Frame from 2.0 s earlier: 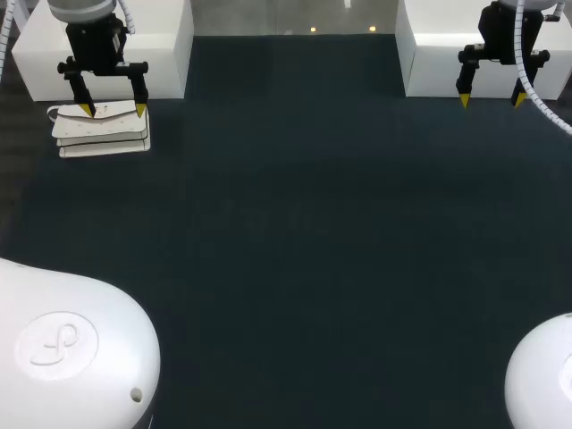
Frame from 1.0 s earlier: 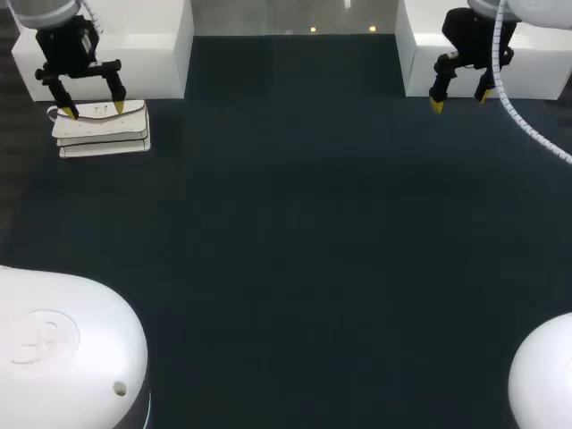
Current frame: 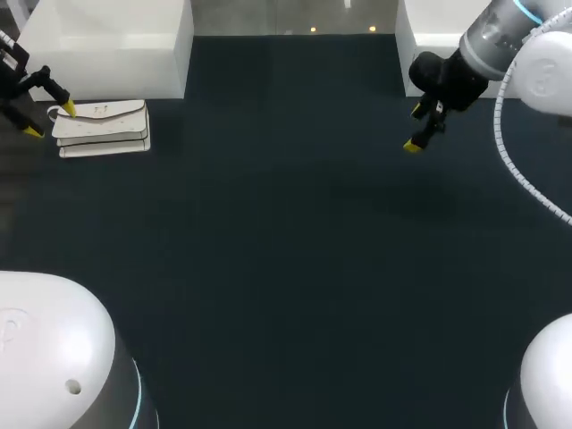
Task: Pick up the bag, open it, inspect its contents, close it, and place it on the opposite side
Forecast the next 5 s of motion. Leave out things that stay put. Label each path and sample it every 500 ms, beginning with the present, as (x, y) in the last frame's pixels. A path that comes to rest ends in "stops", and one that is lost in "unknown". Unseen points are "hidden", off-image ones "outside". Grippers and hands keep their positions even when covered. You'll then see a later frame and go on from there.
white handbag: (102, 129) (102, 129) (102, 129) (102, 129) (102, 129) (102, 129) (103, 129) (114, 135) (138, 146) (153, 151) (165, 152)
robot's left gripper: (53, 120) (53, 118) (45, 116) (39, 117) (39, 122) (49, 125) (52, 123) (63, 128) (97, 137) (101, 141) (102, 142)
robot's right gripper: (415, 128) (399, 132) (378, 135) (370, 135) stops

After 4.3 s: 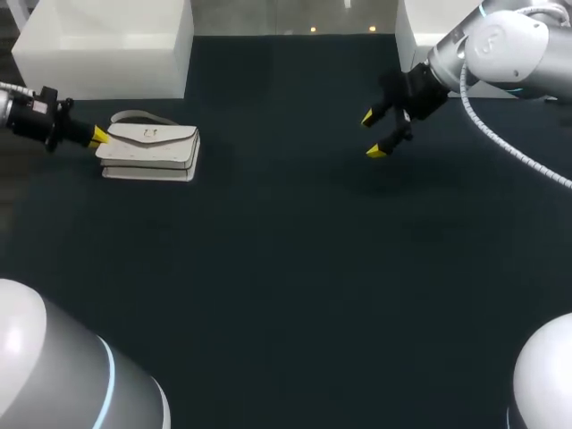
white handbag: (148, 150) (161, 152) (173, 153) (185, 155) (192, 155) (201, 158) (209, 162) (212, 164) (213, 164) (222, 168) (240, 171)
robot's left gripper: (101, 140) (101, 142) (106, 142) (140, 142) (151, 144) (153, 145) (166, 155) (162, 151) (165, 150) (173, 157) (193, 164)

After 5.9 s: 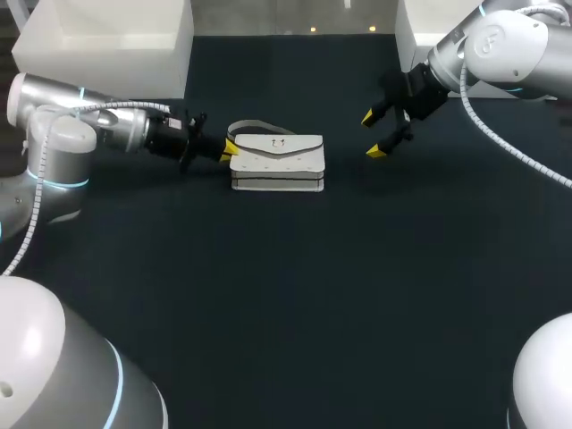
white handbag: (277, 161) (287, 159) (288, 159) (291, 159) stops
robot's left gripper: (231, 152) (241, 148) (243, 147) (245, 148) (245, 146) (224, 134) (207, 109) (207, 101) (214, 82) (223, 86) (241, 101)
robot's right gripper: (371, 135) (371, 135) (371, 135) (371, 135) (371, 135) (363, 114) (358, 122) (359, 122) (340, 122) (333, 142) (327, 153)

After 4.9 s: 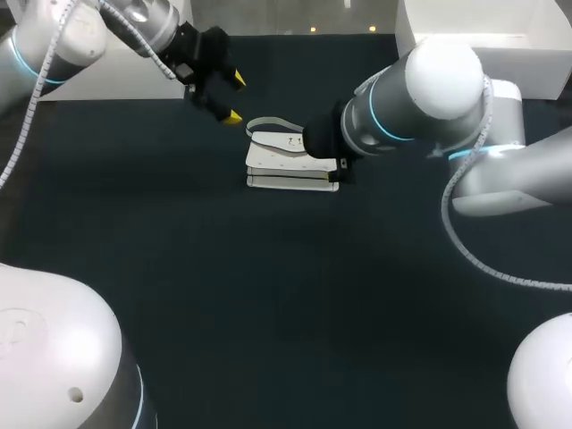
robot's left gripper: (236, 99) (241, 107) (253, 117) (248, 117) (251, 118) (251, 120) (253, 127) (264, 134) (268, 140) (266, 143) (264, 133)
robot's right gripper: (328, 149) (324, 160) (322, 165) stops

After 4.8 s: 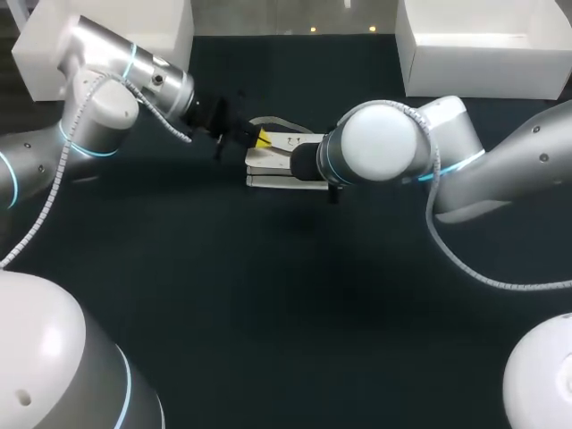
robot's left gripper: (265, 141) (265, 124) (262, 136) (266, 145) (270, 144) (275, 143) (275, 138) (273, 122) (268, 113) (270, 123) (275, 125)

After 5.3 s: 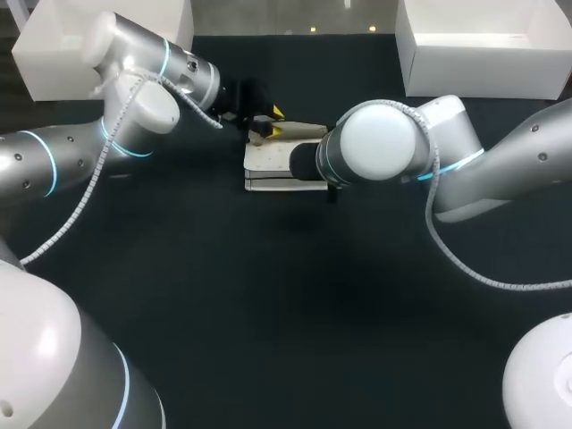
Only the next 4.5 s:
white handbag: (290, 156) (290, 155) (290, 153) (289, 143) (288, 131) (286, 125) (286, 124) (288, 122) (286, 120) (285, 118)
robot's left gripper: (277, 122) (277, 119) (276, 119) (275, 107) (275, 89) (271, 81) (270, 82) (273, 79) (272, 74) (269, 71)
robot's right gripper: (324, 165) (324, 165) (324, 165) (326, 160) (328, 134) (329, 120) (324, 111) (318, 99) (316, 99) (311, 107)

